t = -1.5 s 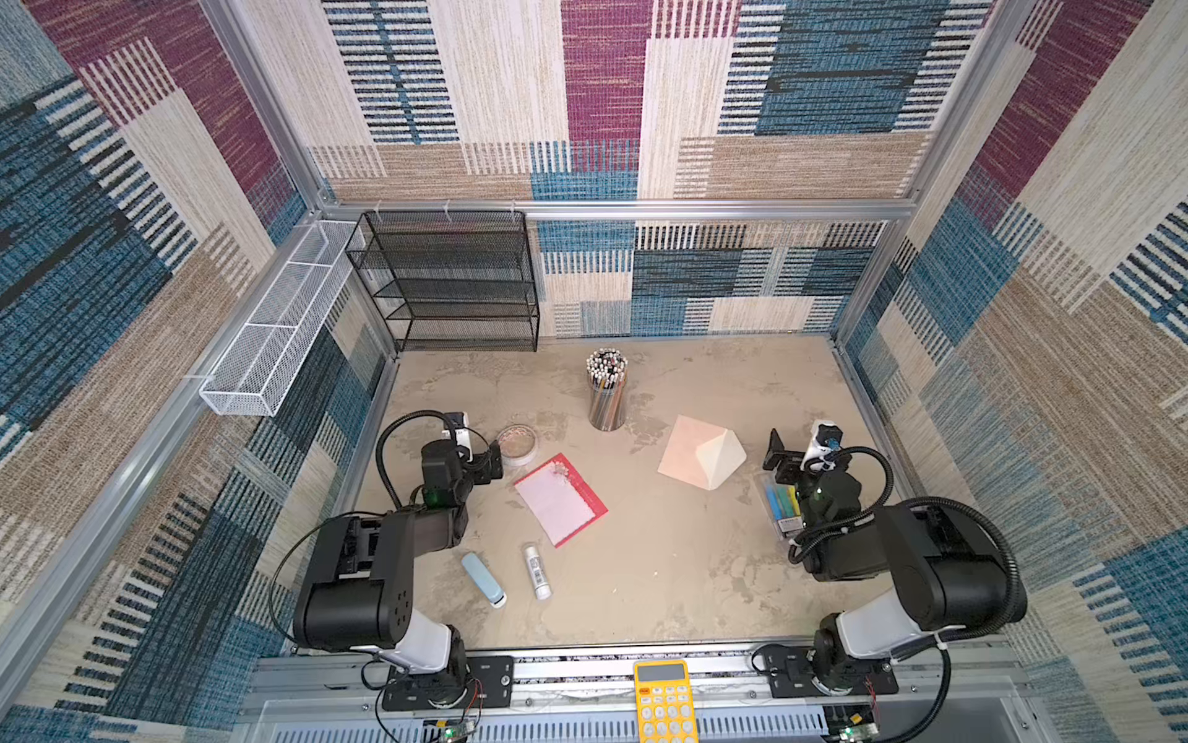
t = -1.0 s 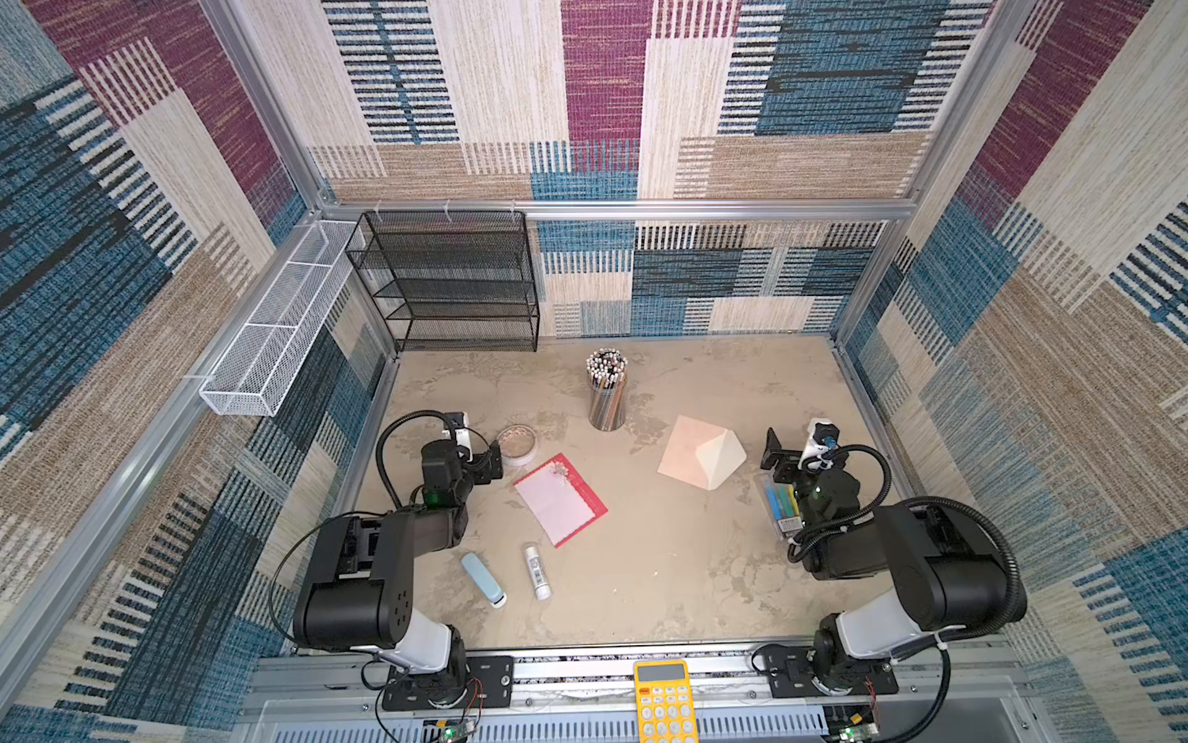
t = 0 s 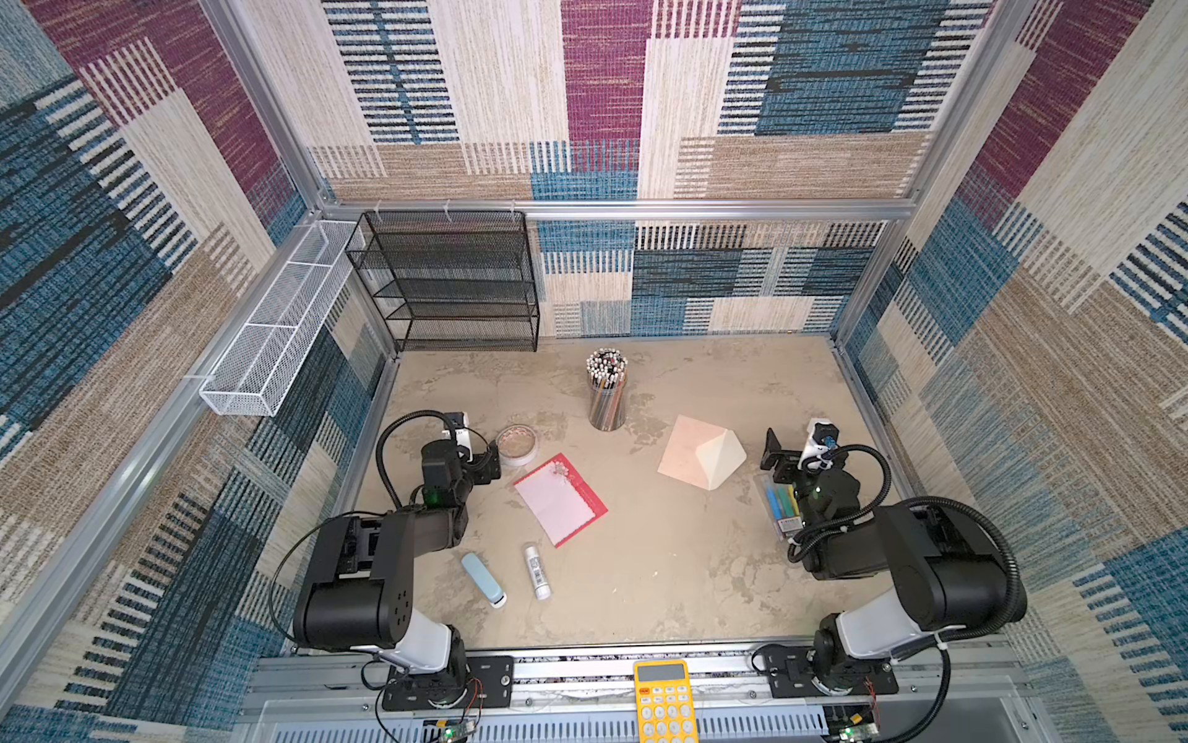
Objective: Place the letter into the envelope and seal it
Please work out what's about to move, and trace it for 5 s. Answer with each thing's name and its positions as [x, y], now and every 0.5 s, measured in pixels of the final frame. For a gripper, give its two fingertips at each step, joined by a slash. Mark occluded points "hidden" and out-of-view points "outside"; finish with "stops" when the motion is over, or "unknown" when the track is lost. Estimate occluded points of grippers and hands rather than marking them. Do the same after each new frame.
robot's left gripper: [453, 446]/[493, 444] [429, 407]/[458, 398] [475, 413]/[502, 405] [506, 461]/[531, 454] [516, 490]/[542, 481] [511, 491]/[540, 480] [504, 486]/[535, 475] [503, 486]/[533, 473] [510, 482]/[538, 469] stops
robot's right gripper: [771, 430]/[819, 434] [790, 367]/[835, 381] [750, 378]/[787, 393] [697, 410]/[731, 419] [642, 449]/[671, 457] [596, 472]/[623, 480] [584, 478]/[599, 482] [576, 488]/[587, 491] [581, 498]/[588, 500] stops

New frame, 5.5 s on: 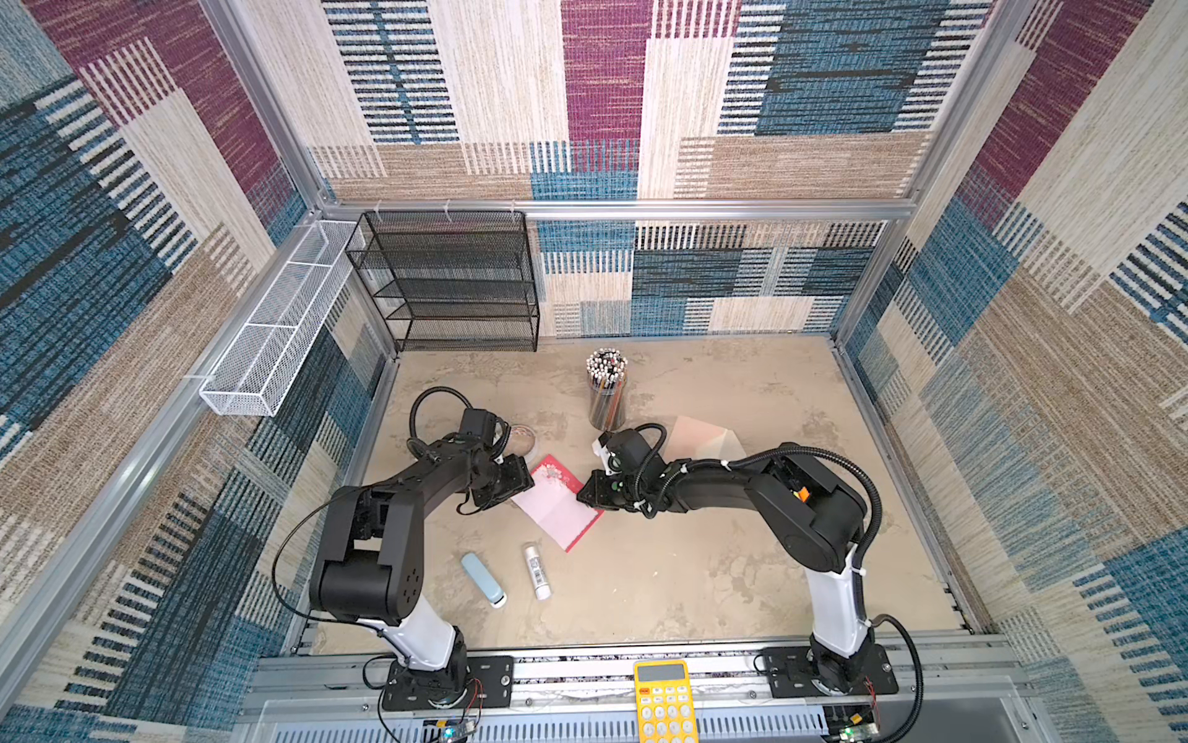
red and pink letter card: [559, 502] [560, 502] [563, 498] [561, 478] [555, 420] [594, 378] [620, 363] [631, 366] [639, 370] stops
robot's left gripper: [508, 498]/[534, 485] [522, 499]/[541, 488] [531, 492]/[532, 491] [532, 465]/[533, 465] [532, 408]/[532, 407] [565, 361]/[565, 361] [598, 359]/[598, 359] [608, 362]/[608, 362] [609, 368]/[609, 368] [609, 370]/[609, 370] [586, 374]/[601, 373]
robot's right gripper: [580, 499]/[585, 500] [580, 499]/[585, 500] [581, 498]/[589, 499] [586, 469]/[609, 471] [641, 431]/[664, 433] [649, 418]/[666, 422] [658, 406]/[669, 411] [661, 394]/[667, 400] [665, 386]/[667, 389] [667, 383]/[668, 384] [674, 376]/[674, 376]

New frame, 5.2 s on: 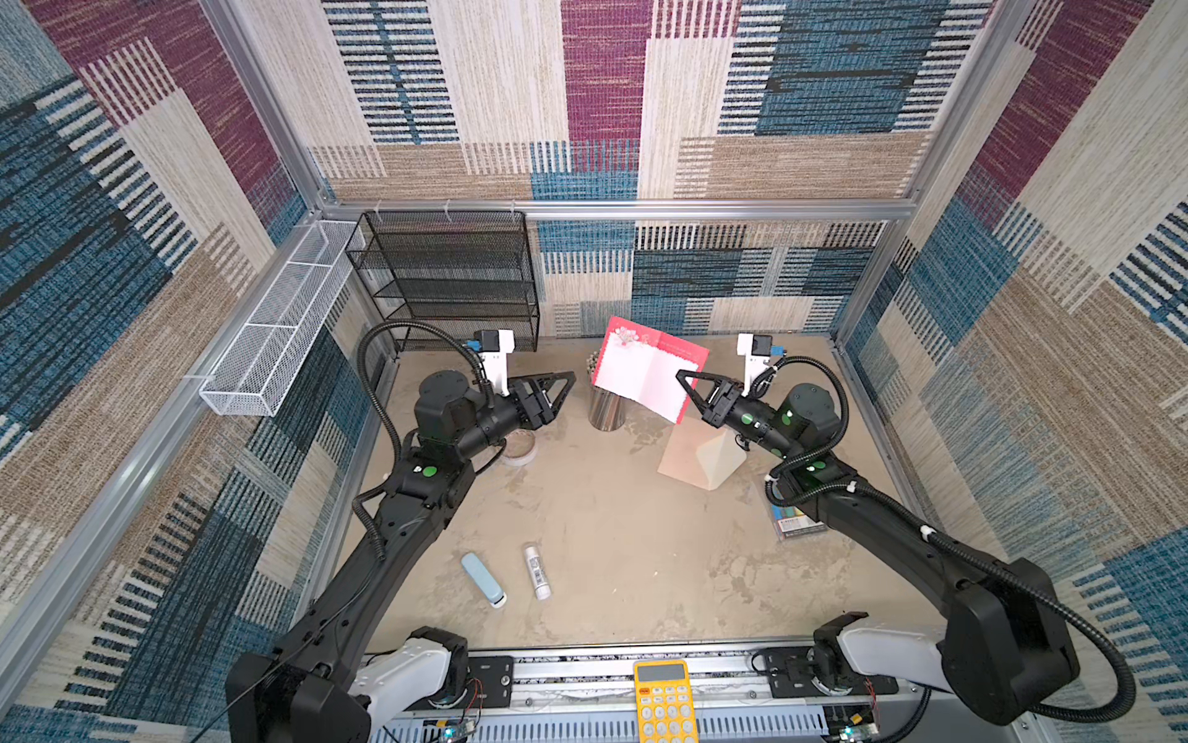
red and pink letter card: [650, 368] [651, 380] [631, 399] [637, 402] [642, 404] [648, 407] [648, 411] [648, 416] [639, 420] [629, 424] [624, 449]
robot's left gripper: [552, 377]/[571, 376] [533, 403]/[546, 401] [568, 393]/[577, 390] [599, 394]/[609, 395] [608, 399]/[617, 401] [616, 400]/[624, 403] [622, 399]/[628, 402] [628, 399]/[632, 400] [631, 400]/[631, 400] [620, 400]/[620, 400] [604, 444]/[604, 444]
robot's right gripper: [680, 373]/[680, 373] [679, 376]/[679, 376] [666, 393]/[666, 393] [662, 396]/[662, 396] [659, 397]/[659, 397] [657, 400]/[657, 400] [656, 402]/[656, 402] [655, 407]/[655, 406] [655, 407]/[655, 406] [672, 392]/[690, 383] [678, 421]/[689, 389]

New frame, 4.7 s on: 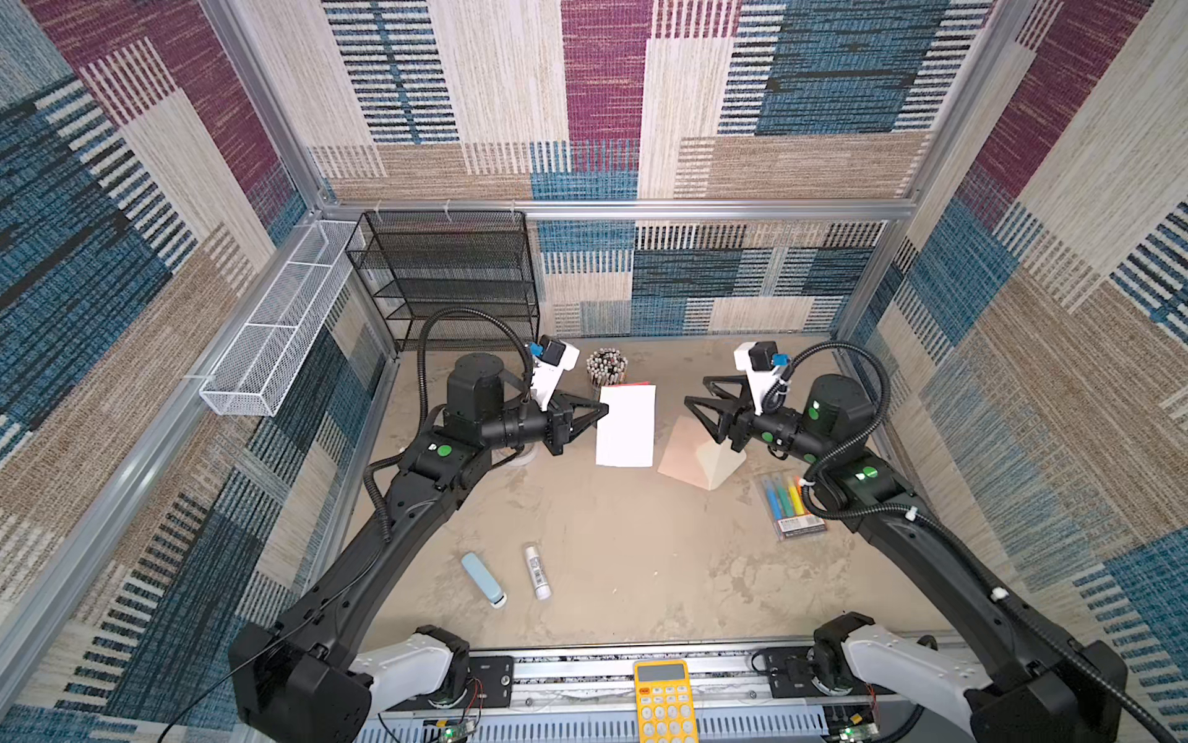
red and pink letter card: [626, 425] [623, 465] [618, 487] [618, 485] [618, 481] [623, 483] [628, 484] [631, 483] [635, 481] stops
robot's left gripper: [607, 410]/[607, 410] [611, 462]/[611, 463] [616, 475]/[616, 475] [618, 477]/[618, 477] [619, 476]/[620, 478] [624, 473]/[628, 489] [633, 480]/[633, 481] [634, 482]/[634, 482] [631, 487]/[632, 488] [627, 490]/[627, 495] [619, 486]/[621, 498]
robot's right gripper: [686, 401]/[704, 383] [655, 440]/[661, 404] [633, 469]/[633, 438] [628, 480]/[627, 456] [623, 472]/[623, 471] [628, 471]/[628, 471] [630, 475]/[630, 475] [633, 473]/[633, 473] [636, 466]/[636, 466] [639, 458]/[639, 458] [645, 447]/[645, 447]

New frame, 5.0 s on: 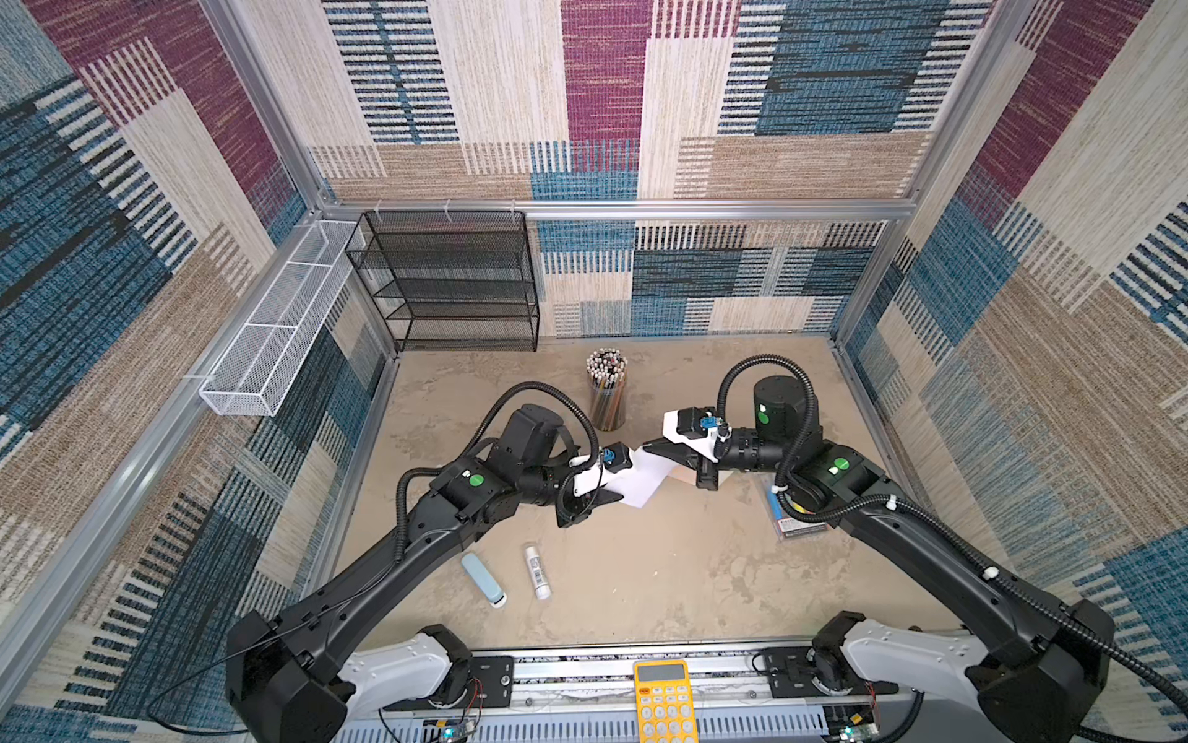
red and pink letter card: [639, 476] [637, 459] [631, 432] [625, 405] [625, 401] [626, 403] [627, 405] [645, 414] [649, 430] [628, 449] [606, 461]
robot's left gripper: [619, 486]/[621, 498] [610, 476]/[610, 477] [593, 438]/[593, 439] [593, 412]/[593, 412] [597, 407]/[598, 407] [595, 416]/[595, 416] [597, 418]/[598, 419] [578, 395]/[604, 425] [524, 407]/[570, 439] [518, 411]/[566, 445] [515, 412]/[566, 445]
robot's right gripper: [645, 447]/[645, 447] [645, 451]/[649, 429] [644, 385]/[669, 363] [639, 377]/[658, 387] [633, 384]/[650, 397] [639, 383]/[655, 395] [639, 390]/[644, 394] [657, 403]/[658, 404] [680, 422]/[680, 422] [647, 451]/[647, 451] [620, 457]/[620, 457]

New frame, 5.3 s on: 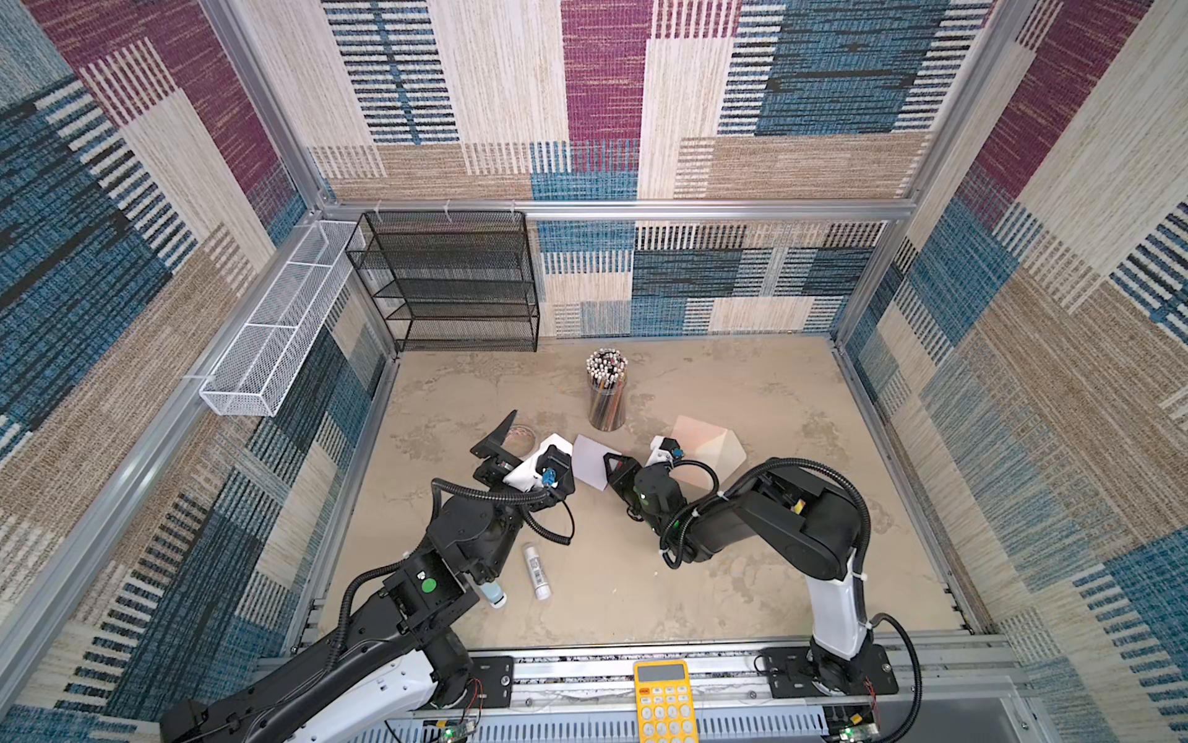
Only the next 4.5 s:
red and pink letter card: [598, 464] [590, 476] [595, 480] [599, 484] stops
robot's left gripper: [516, 413]/[566, 446] [516, 413]/[566, 446] [517, 413]/[567, 446] [514, 411]/[565, 443] [505, 417]/[557, 450] [504, 414]/[557, 447] [519, 412]/[565, 441] [533, 409]/[578, 433] [571, 426]/[608, 443] [572, 443]/[607, 452]
robot's right gripper: [606, 455]/[611, 461] [594, 461]/[609, 479] [595, 462]/[622, 489] [605, 465]/[635, 491] [609, 469]/[644, 493] [611, 457]/[651, 474] [628, 446]/[667, 462] [691, 439]/[727, 464] [729, 444]/[759, 474] [722, 447]/[750, 475]

